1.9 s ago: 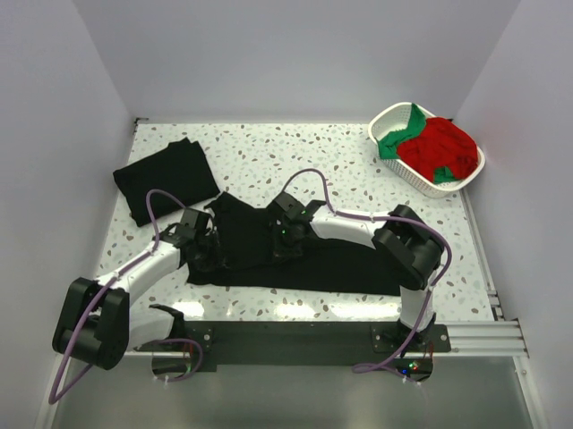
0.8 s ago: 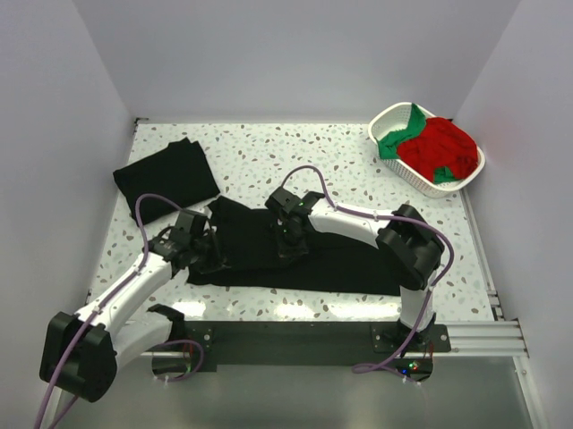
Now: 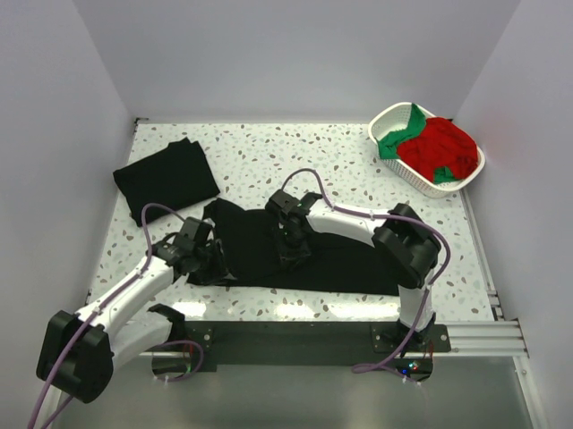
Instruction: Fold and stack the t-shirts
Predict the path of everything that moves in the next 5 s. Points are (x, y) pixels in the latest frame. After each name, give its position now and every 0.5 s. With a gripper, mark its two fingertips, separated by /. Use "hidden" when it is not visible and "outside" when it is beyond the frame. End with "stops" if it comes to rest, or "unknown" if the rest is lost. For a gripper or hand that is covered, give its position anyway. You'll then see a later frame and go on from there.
robot's left gripper: (227, 280)/(236, 276) (212, 228)/(229, 219) (209, 205)/(224, 198) (211, 206)/(224, 200) (219, 201)/(221, 200) (216, 206)/(216, 206) (211, 207)/(211, 207) (205, 205)/(217, 200) (221, 191)/(244, 184) (242, 230)/(266, 225) (250, 226)/(273, 221)
robot's right gripper: (283, 270)/(289, 269) (307, 243)/(324, 243) (353, 230)/(370, 234) (363, 230)/(379, 234) (367, 234)/(382, 238) (369, 234)/(385, 238) (372, 234)/(388, 239) (375, 234)/(391, 238) (372, 217)/(389, 221) (359, 227)/(375, 231) (363, 233)/(379, 236)

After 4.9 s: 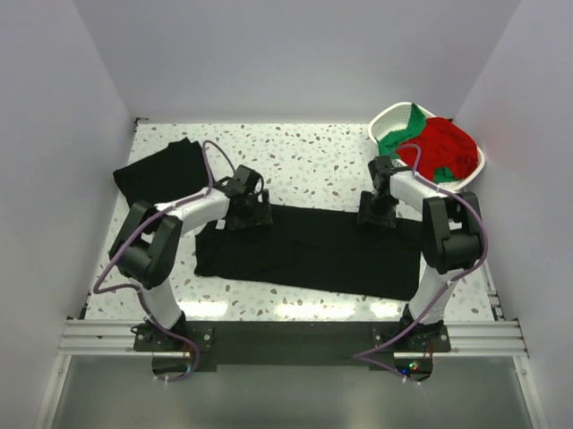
black t-shirt: (309, 248) (316, 241) (322, 234) (309, 229) (304, 227) (303, 227) (297, 226) (287, 223) stops
robot's left gripper: (247, 229)/(271, 224) (271, 200)/(293, 197) (277, 172)/(297, 167) (286, 161)/(304, 159) (285, 151)/(304, 148) (270, 184)/(290, 178) (271, 179)/(292, 173) (274, 170)/(293, 165) (252, 150)/(275, 146) (228, 253)/(252, 249) (222, 281)/(245, 275)
robot's right gripper: (362, 232)/(378, 235) (369, 241)/(386, 244) (359, 249)/(376, 252) (331, 261)/(348, 264) (332, 254)/(350, 255) (329, 267)/(346, 268) (315, 277)/(332, 278) (296, 274)/(313, 275) (298, 260)/(316, 261) (322, 298)/(340, 298) (318, 312)/(332, 313)

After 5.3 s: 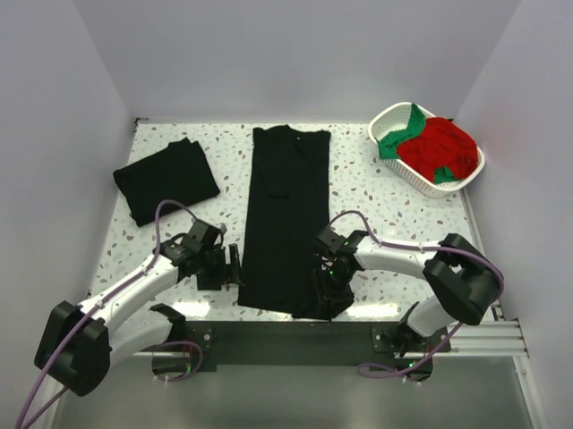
black t-shirt: (287, 223) (287, 223) (287, 223) (287, 223) (287, 223) (287, 217) (289, 207) (289, 197) (289, 189) (288, 184) (286, 181)
robot's left gripper: (222, 288)/(245, 282) (228, 295)/(245, 291) (237, 299)/(246, 297) (241, 299)/(241, 299) (242, 298)/(242, 298) (247, 282)/(247, 282) (252, 257)/(252, 257) (250, 220)/(250, 220) (253, 191)/(253, 191) (254, 177)/(254, 177) (238, 179)/(256, 169)
robot's right gripper: (318, 317)/(331, 317) (321, 319)/(334, 319) (320, 320)/(332, 320) (326, 320)/(326, 320) (331, 319)/(331, 319) (326, 296)/(326, 296) (324, 263)/(324, 263) (323, 232)/(323, 232) (328, 210)/(328, 210) (326, 197)/(326, 197) (322, 183)/(339, 188)

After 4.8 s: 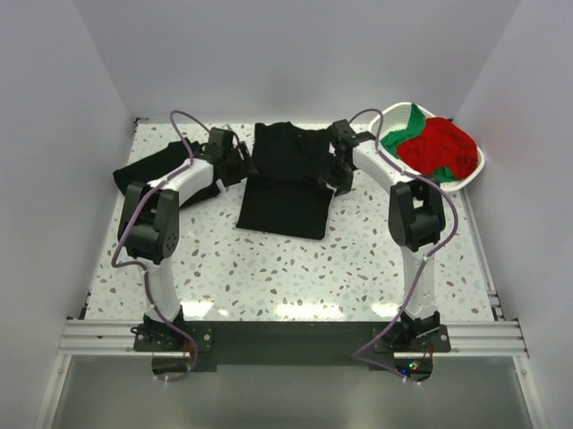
black t-shirt: (286, 181) (286, 181) (286, 181) (286, 181) (286, 181) (286, 181) (287, 182) (291, 187) (295, 206) (295, 213) (297, 212)
robot's left gripper: (241, 179)/(257, 171) (234, 190)/(253, 181) (230, 214)/(248, 207) (230, 218)/(246, 212) (232, 222)/(246, 217) (235, 228)/(243, 225) (245, 228)/(245, 228) (248, 223)/(248, 223) (246, 238)/(246, 238) (246, 235)/(246, 235) (251, 208)/(251, 208)
robot's right gripper: (322, 191)/(335, 195) (323, 191)/(340, 196) (320, 230)/(331, 234) (315, 235)/(324, 238) (318, 238)/(321, 239) (318, 238)/(321, 239) (320, 238)/(320, 238) (327, 238)/(328, 238) (343, 251)/(344, 252) (347, 249)/(348, 249) (343, 220)/(343, 220)

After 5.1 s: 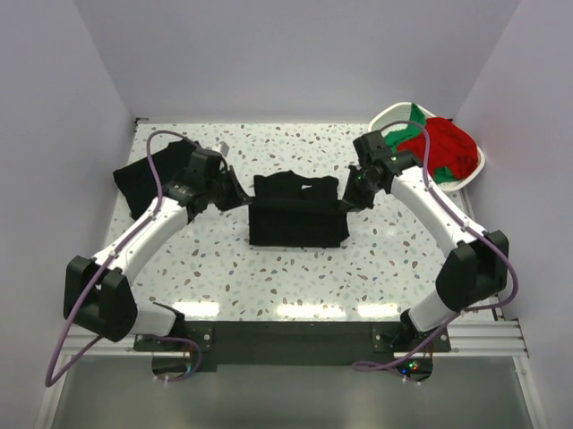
black t-shirt: (297, 211) (297, 202) (297, 194) (297, 192) (297, 192) (297, 192) (297, 192) (297, 192) (289, 190) (280, 188) (253, 182)
robot's left gripper: (250, 200)/(250, 200) (253, 177)/(253, 177) (255, 165)/(263, 161) (242, 165)/(261, 158) (251, 185)/(268, 180) (251, 192)/(268, 186) (254, 192)/(270, 186) (267, 194)/(282, 191) (277, 195)/(278, 194) (262, 187)/(263, 187) (231, 171)/(233, 172)
robot's right gripper: (341, 210)/(342, 210) (338, 184)/(339, 184) (332, 172)/(342, 177) (326, 168)/(345, 176) (311, 197)/(323, 200) (314, 208)/(326, 211) (314, 208)/(326, 211) (314, 208)/(326, 211) (312, 207)/(326, 211) (308, 206)/(325, 211) (314, 211)/(333, 215)

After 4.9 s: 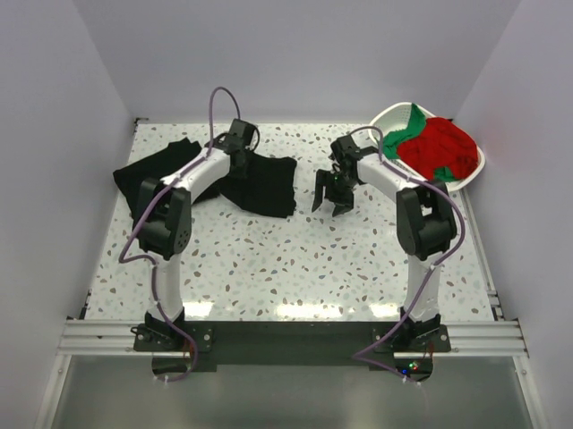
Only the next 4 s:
black t-shirt: (257, 183) (229, 177) (198, 167) (186, 168) (179, 174) (176, 179) (171, 181) stops
robot's left gripper: (232, 173)/(234, 173) (208, 159)/(210, 159) (196, 133)/(198, 134) (184, 127)/(186, 127) (167, 147)/(169, 147) (148, 164)/(150, 164) (105, 174)/(137, 168) (154, 164)/(186, 156) (236, 198)/(268, 198)
robot's right gripper: (314, 210)/(332, 215) (315, 213)/(334, 218) (316, 216)/(334, 220) (316, 217)/(335, 222) (316, 217)/(335, 221) (318, 220)/(337, 224) (318, 213)/(338, 218) (332, 212)/(354, 216) (344, 211)/(366, 215)

